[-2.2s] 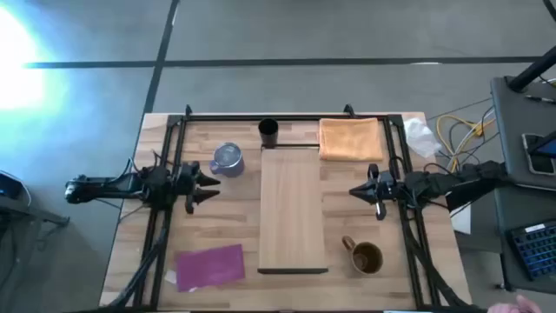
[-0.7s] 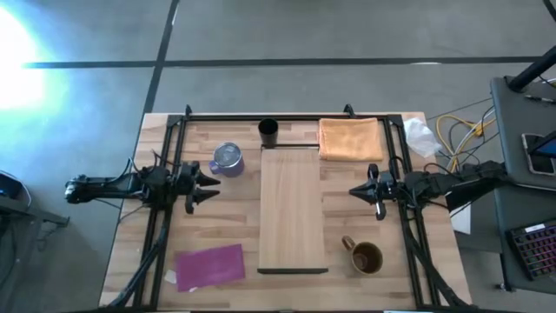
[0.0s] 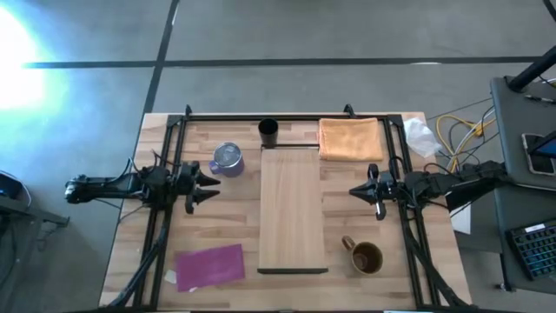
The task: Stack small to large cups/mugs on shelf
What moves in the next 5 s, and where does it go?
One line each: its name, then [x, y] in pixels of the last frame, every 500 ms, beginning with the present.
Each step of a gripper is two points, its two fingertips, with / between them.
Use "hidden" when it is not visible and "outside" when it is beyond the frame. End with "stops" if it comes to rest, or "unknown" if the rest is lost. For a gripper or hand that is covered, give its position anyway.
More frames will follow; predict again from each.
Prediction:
robot's left gripper: [220, 184]/[220, 192] [220, 184]/[220, 192] [220, 184]/[220, 192] [220, 184]/[220, 192] [221, 183]/[220, 191] [221, 179]/[221, 185] [216, 167]/[214, 170] [208, 148]/[207, 151] [209, 146]/[208, 149] [221, 147]/[225, 152] [222, 126]/[229, 133]
robot's right gripper: [349, 192]/[349, 191] [349, 192]/[349, 191] [363, 156]/[363, 156] [383, 142]/[383, 141] [379, 142]/[378, 142] [373, 144]/[373, 144] [371, 144]/[371, 144] [371, 127]/[371, 127] [366, 134]/[368, 134] [371, 129]/[379, 129] [367, 133]/[375, 133]

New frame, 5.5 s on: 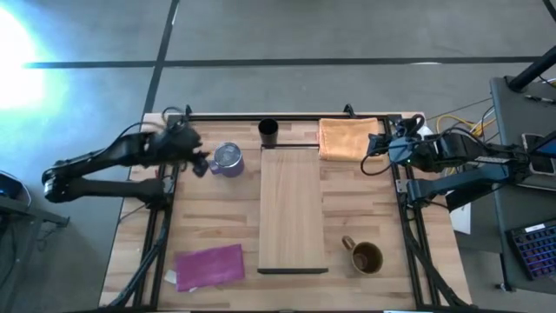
purple lidded mug: [228, 160] [228, 160] [228, 160] [228, 160] [228, 160] [228, 159] [227, 158] [226, 157] [238, 150] [264, 154] [287, 159]
robot's left gripper: [203, 144]/[210, 151] [200, 155]/[206, 161] [206, 163]/[213, 170] [206, 160]/[212, 168] [211, 156]/[216, 163] [214, 158]/[218, 166] [216, 163]/[219, 167] [216, 159]/[217, 162] [215, 151]/[216, 155] [255, 148]/[256, 152] [268, 153]/[268, 157]
robot's right gripper: [368, 135]/[376, 135] [369, 132]/[378, 132] [366, 134]/[375, 134] [366, 134]/[375, 134] [365, 137]/[374, 137] [365, 138]/[373, 138] [365, 138]/[373, 138] [365, 137]/[374, 137] [365, 138]/[373, 138] [355, 144]/[364, 144] [358, 143]/[366, 142]

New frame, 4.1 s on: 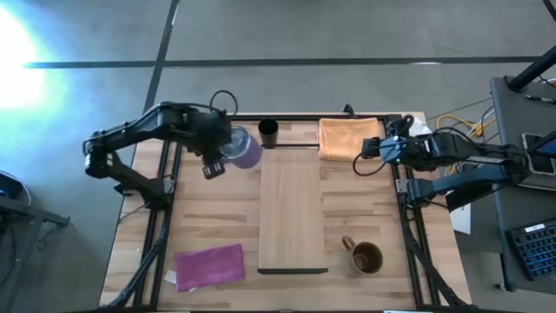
purple lidded mug: [241, 148] [269, 155] [288, 159] stops
robot's left gripper: [222, 150]/[223, 154] [261, 150]/[261, 154] [269, 152]/[269, 156] [273, 151]/[273, 158] [276, 151]/[276, 155] [271, 142]/[271, 152] [254, 99]/[259, 106] [254, 106]/[260, 111] [260, 115]/[265, 120] [262, 108]/[267, 114] [262, 121]/[267, 127]

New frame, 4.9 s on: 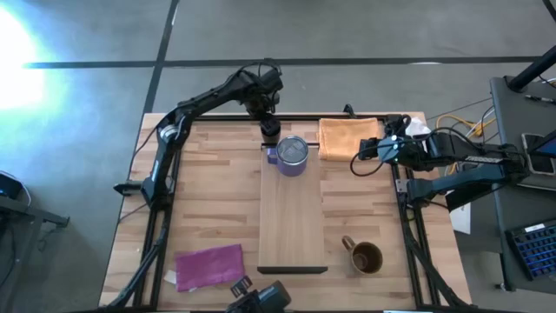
black cup: [270, 132] [265, 127] [260, 123] [229, 134] [242, 191] [258, 223] [270, 229] [282, 235] [286, 237] stops
robot's left gripper: [263, 119]/[268, 124] [265, 124]/[268, 127] [259, 117]/[259, 118] [225, 121]/[225, 121] [238, 175]/[238, 175] [257, 205]/[257, 205] [282, 221]/[282, 221] [287, 221]/[287, 221] [287, 221]/[287, 221] [293, 221]/[292, 226] [292, 221]/[292, 228]
robot's right gripper: [361, 141]/[368, 140] [361, 141]/[368, 140] [361, 141]/[368, 140] [357, 142]/[365, 141] [329, 157]/[335, 154] [324, 196]/[331, 193] [315, 220]/[320, 216] [312, 235]/[314, 233] [301, 241]/[301, 241] stops

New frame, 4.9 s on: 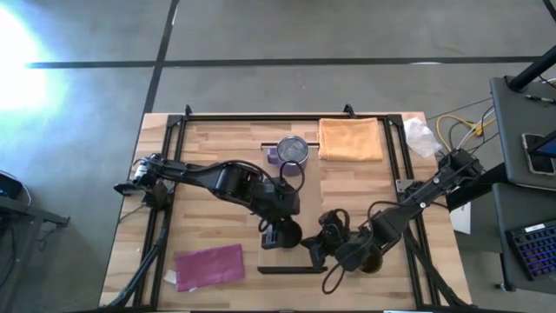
brown ceramic mug: [365, 257] [365, 257] [365, 257] [365, 257] [365, 257] [365, 257] [365, 257] [365, 257] [366, 257] [368, 255] [362, 240]
robot's left gripper: [292, 221]/[292, 228] [290, 217]/[289, 224] [268, 203]/[268, 211] [278, 217]/[278, 224] [280, 221]/[280, 228] [268, 206]/[269, 212] [265, 203]/[266, 209] [265, 198]/[266, 205] stops
robot's right gripper: [300, 242]/[300, 242] [304, 245]/[304, 245] [326, 221]/[326, 221] [325, 222]/[325, 222] [327, 223]/[327, 223] [369, 231]/[371, 230] [382, 250]/[390, 247] [376, 261]/[384, 258] [376, 259]/[384, 257] [381, 251]/[382, 251] [371, 232]/[372, 231]

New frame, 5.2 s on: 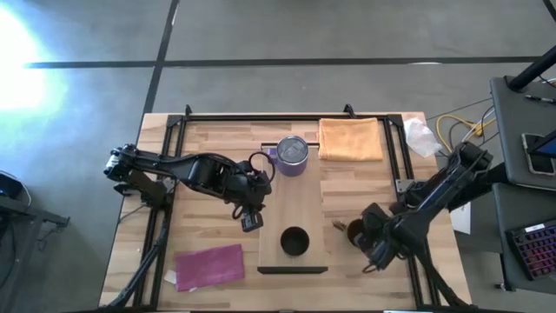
brown ceramic mug: [359, 233] [359, 218] [361, 217] [361, 217] [361, 217] [361, 217] [361, 217] [361, 214] [361, 205] [349, 189] [319, 181]
robot's left gripper: [265, 198]/[266, 205] [265, 198]/[266, 205] [265, 198]/[266, 205] [265, 196]/[267, 203] [264, 197]/[265, 204] [263, 198]/[263, 205] [262, 198]/[263, 205] [261, 198]/[262, 205] [261, 198]/[262, 205] [260, 199]/[261, 205] [260, 187]/[261, 194]
robot's right gripper: [368, 226]/[369, 225] [366, 222]/[374, 217] [375, 211]/[383, 207] [374, 210]/[381, 208] [379, 225]/[387, 224] [375, 223]/[382, 222] [377, 221]/[379, 221] [371, 210]/[372, 210] [365, 201]/[366, 201] [363, 181]/[364, 181] [328, 169]/[329, 168]

